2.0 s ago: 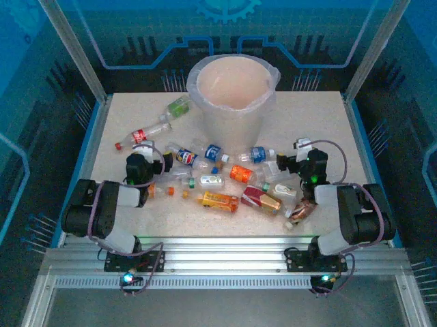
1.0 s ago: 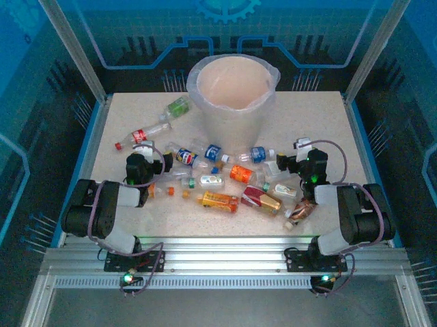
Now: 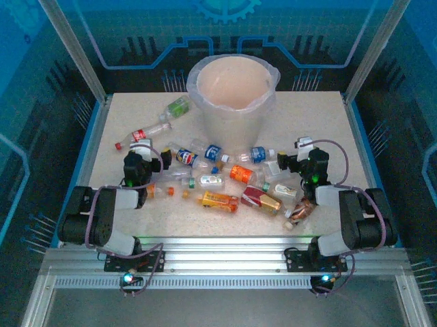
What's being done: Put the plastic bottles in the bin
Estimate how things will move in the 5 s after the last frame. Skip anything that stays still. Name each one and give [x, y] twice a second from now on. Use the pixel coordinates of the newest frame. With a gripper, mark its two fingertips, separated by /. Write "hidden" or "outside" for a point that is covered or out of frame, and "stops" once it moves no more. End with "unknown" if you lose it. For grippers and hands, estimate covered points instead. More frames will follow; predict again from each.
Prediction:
green-label plastic bottle: [175, 110] [175, 110] [175, 110] [175, 110] [175, 110] [175, 110] [176, 108] [174, 101] [157, 59] [192, 45] [234, 61]
clear bottle with red label and red cap: [144, 135] [144, 135] [144, 135] [144, 135] [144, 135] [144, 135] [143, 135] [145, 142] stops
robot's left gripper: [143, 149]/[166, 149] [138, 139]/[162, 139] [136, 99]/[160, 99] [144, 91]/[166, 91] [160, 96]/[178, 100] [166, 104]/[184, 111] [167, 108]/[182, 114] [168, 103]/[178, 107] [148, 64]/[160, 66] [175, 42]/[188, 44] [232, 65]/[244, 71]
robot's right gripper: [282, 152]/[305, 148] [291, 145]/[316, 142] [299, 144]/[326, 145] [304, 146]/[330, 151] [306, 149]/[332, 155] [307, 148]/[333, 155] [307, 149]/[334, 156] [308, 150]/[334, 158] [311, 150]/[337, 158] [317, 153]/[344, 162] [317, 156]/[345, 164]

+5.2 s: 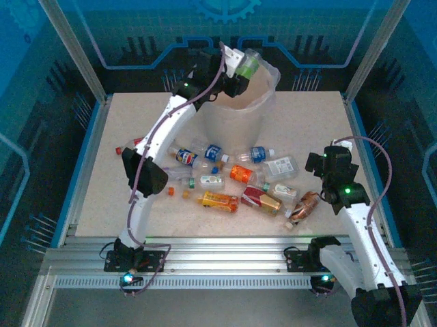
green-label plastic bottle: [244, 71] [242, 84] [242, 92] hidden hidden hidden hidden hidden hidden hidden hidden
brown coffee bottle: [303, 209] [303, 209] [303, 209] [303, 209] [303, 209] [303, 209] [303, 209] [303, 209] [305, 207] [309, 200] [311, 172]
robot's left gripper: [235, 74]/[245, 81] [233, 83]/[242, 91] [232, 91]/[240, 101] [231, 88]/[244, 105] [230, 80]/[245, 100] [214, 71]/[236, 88] [191, 95]/[218, 104] [194, 102]/[219, 109] [194, 104]/[219, 111] [194, 105]/[219, 112] [207, 108]/[229, 116]
robot's right gripper: [317, 157]/[344, 165] [316, 157]/[343, 164] [315, 157]/[343, 164] [316, 160]/[342, 169] [320, 177]/[345, 192] [312, 195]/[332, 210] [303, 202]/[320, 217] [302, 198]/[317, 212] [304, 196]/[315, 207] [313, 189]/[322, 198] [315, 157]/[324, 164]

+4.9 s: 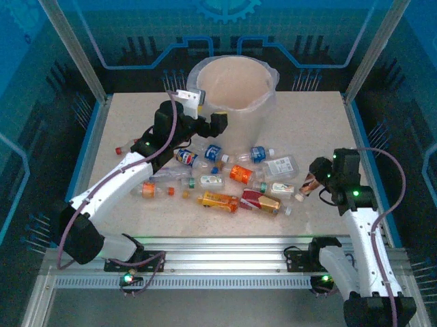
brown coffee bottle: [314, 179] [296, 143] [277, 130] [275, 126] [272, 119] [255, 83] [241, 59] [240, 77] hidden hidden hidden
robot's left gripper: [202, 107]/[225, 114] [241, 124]/[255, 137] [265, 134]/[277, 149] [274, 135]/[278, 139] [270, 133]/[274, 137] [254, 93]/[260, 97] [238, 69]/[243, 72] [232, 85]/[242, 92] [230, 86]/[243, 95] [225, 76]/[244, 88] [172, 79]/[200, 86]
robot's right gripper: [317, 164]/[326, 172] [297, 129]/[306, 135] [277, 117]/[285, 121] [276, 114]/[283, 118] [276, 102]/[298, 111] [304, 119]/[328, 130] [301, 142]/[326, 153] [297, 167]/[320, 181] [286, 179]/[308, 188] [276, 182]/[300, 187] [277, 179]/[302, 183]

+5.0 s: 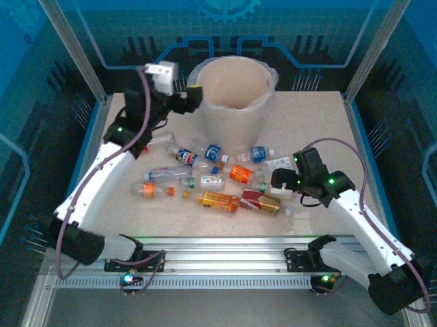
clear bottle with red label and red cap: [146, 144] [146, 144] [146, 144] [146, 144] [148, 141] [148, 136] [146, 101] [157, 69] [182, 61] [215, 69] [223, 79]
robot's left gripper: [171, 80]/[198, 86] [130, 142]/[145, 123] [132, 153]/[139, 131] [133, 155]/[137, 134] [138, 150]/[139, 136] [139, 144]/[139, 131] [130, 103]/[134, 91] [142, 59]/[155, 52] [176, 27]/[194, 27] [213, 53]/[228, 58] [217, 66]/[231, 72]
robot's right gripper: [277, 179]/[302, 183] [275, 174]/[300, 179] [277, 175]/[303, 179] [277, 175]/[302, 180] [276, 175]/[302, 180] [276, 175]/[302, 180] [279, 172]/[305, 178] [283, 170]/[308, 177] [283, 171]/[308, 179] [286, 171]/[311, 180] [291, 171]/[315, 182]

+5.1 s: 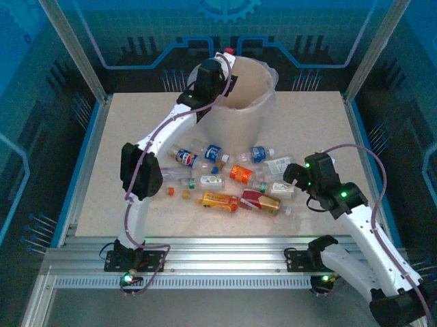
clear bottle with red label and red cap: [224, 81] [225, 92] [233, 112] stops
small clear bottle with orange label and orange cap: [152, 190] [152, 190] [152, 190] [152, 190] [152, 190] [152, 190] [152, 190] [151, 190] [151, 191] [148, 187] [148, 157]
robot's left gripper: [218, 69]/[231, 75] [213, 76]/[228, 83] [210, 65]/[233, 75] [196, 50]/[225, 55] [148, 117]/[174, 107] [132, 179]/[150, 159] [134, 199]/[147, 178] [140, 199]/[153, 178] [142, 202]/[151, 186] [141, 200]/[148, 187] [133, 159]/[141, 147]
robot's right gripper: [291, 172]/[316, 183] [293, 172]/[317, 183] [294, 172]/[318, 184] [294, 173]/[318, 184] [292, 175]/[317, 183] [289, 173]/[315, 180] [285, 175]/[311, 181] [285, 175]/[310, 181] [285, 172]/[310, 178] stops

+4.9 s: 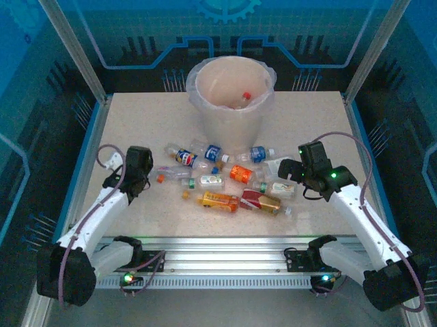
small clear bottle with orange label and orange cap: [141, 168] [178, 113] [215, 59] [237, 76] [232, 110] hidden hidden hidden hidden hidden hidden
robot's left gripper: [134, 174]/[141, 161] [156, 85]/[169, 76] [209, 56]/[222, 54] [232, 72]/[244, 71] [232, 75]/[250, 75] [230, 68]/[251, 68] [199, 57]/[224, 58] [160, 118]/[184, 108] [148, 167]/[163, 148] [152, 178]/[163, 158] [155, 184]/[166, 163]

